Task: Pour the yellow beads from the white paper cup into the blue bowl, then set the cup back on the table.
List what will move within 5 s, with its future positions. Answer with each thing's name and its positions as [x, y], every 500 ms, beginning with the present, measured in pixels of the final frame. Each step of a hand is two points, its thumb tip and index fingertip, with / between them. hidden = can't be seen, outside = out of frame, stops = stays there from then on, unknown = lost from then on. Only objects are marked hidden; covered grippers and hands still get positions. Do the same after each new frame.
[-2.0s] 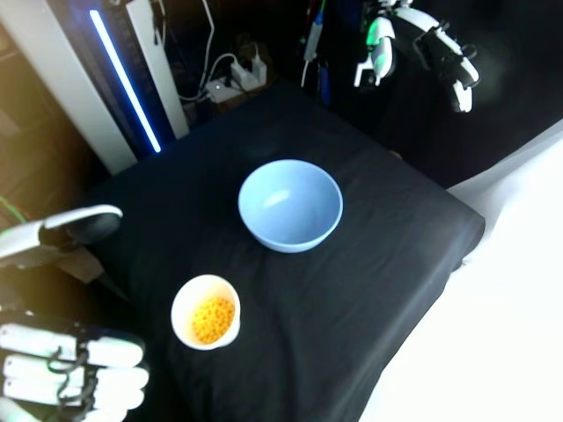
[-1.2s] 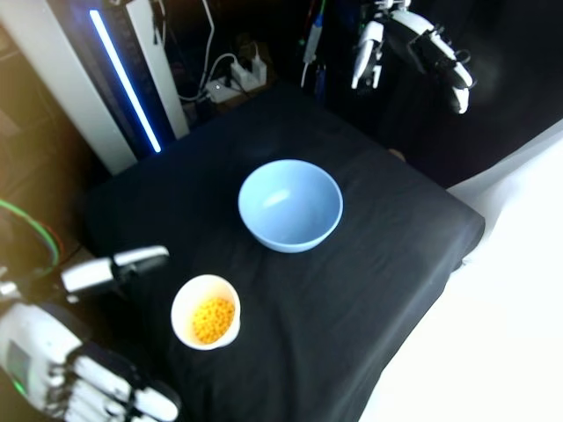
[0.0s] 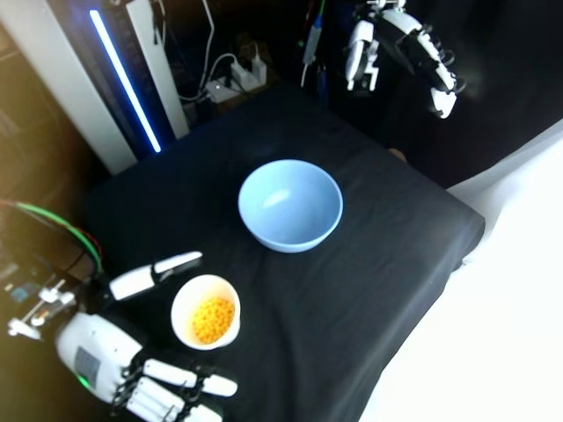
white paper cup: [206, 313] [206, 313] [210, 309] [217, 302] [224, 295] [223, 296] [221, 298] [243, 274] [265, 249] [274, 232] [270, 225]
yellow beads: [213, 319] [213, 319] [216, 315] [220, 309] [225, 302] [222, 306] [218, 309] hidden hidden hidden hidden
left robot hand: [201, 257]/[235, 387] [209, 257]/[247, 384] [215, 258]/[252, 369] [219, 259]/[254, 346] [223, 261]/[255, 324] [222, 261]/[254, 326] [220, 261]/[253, 328] [232, 242]/[276, 295] [244, 222]/[298, 261] [250, 205]/[310, 224] [248, 196]/[308, 202]
right robot hand: [349, 80]/[444, 116] [349, 88]/[444, 118] [348, 92]/[442, 120] [346, 95]/[439, 122] [345, 98]/[436, 125] [346, 100]/[435, 127] [347, 102]/[433, 129] [347, 105]/[431, 131] [346, 107]/[428, 134] [346, 110]/[426, 136] [345, 111]/[425, 137]

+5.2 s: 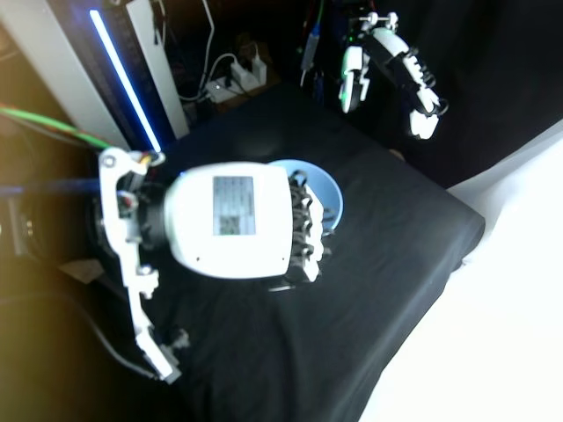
white paper cup: [267, 222] [266, 227] [267, 231] [268, 239] [268, 238] [265, 244] [261, 249] [211, 285] [210, 301] [217, 308] [221, 311]
left robot hand: [246, 193]/[305, 198] [245, 198]/[304, 193] [246, 204]/[307, 197] [247, 216]/[309, 203] [247, 224]/[310, 201] [239, 217]/[296, 207] [230, 211]/[283, 214] [204, 244]/[252, 311] [217, 258]/[249, 332] [230, 265]/[254, 337] [231, 273]/[255, 337]
right robot hand: [345, 111]/[425, 137] [344, 113]/[422, 140] [341, 115]/[419, 142] [341, 116]/[418, 144] [341, 117]/[418, 144] [340, 116]/[418, 145] [340, 116]/[418, 145] [340, 116]/[417, 146] [340, 114]/[417, 144] [339, 112]/[417, 143] [336, 114]/[413, 147]

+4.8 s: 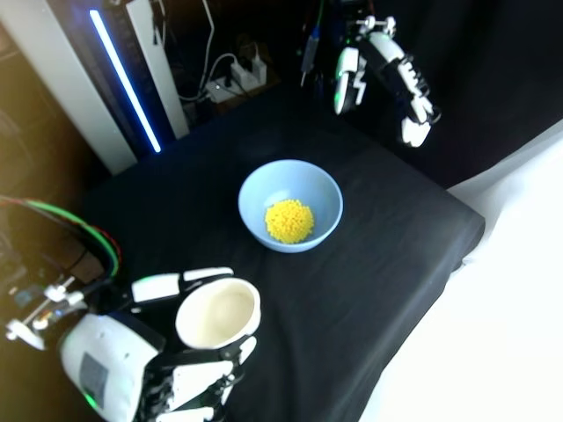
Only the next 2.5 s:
white paper cup: [219, 315] [223, 305] [226, 304] stops
left robot hand: [231, 273]/[253, 340] [230, 273]/[259, 332] [226, 264]/[267, 347] [203, 256]/[262, 369] [158, 235]/[194, 336] [133, 196]/[135, 291]
right robot hand: [338, 113]/[415, 145] [333, 116]/[409, 149] [332, 117]/[408, 151] [334, 113]/[414, 147] [342, 76]/[451, 108] [346, 30]/[491, 58]

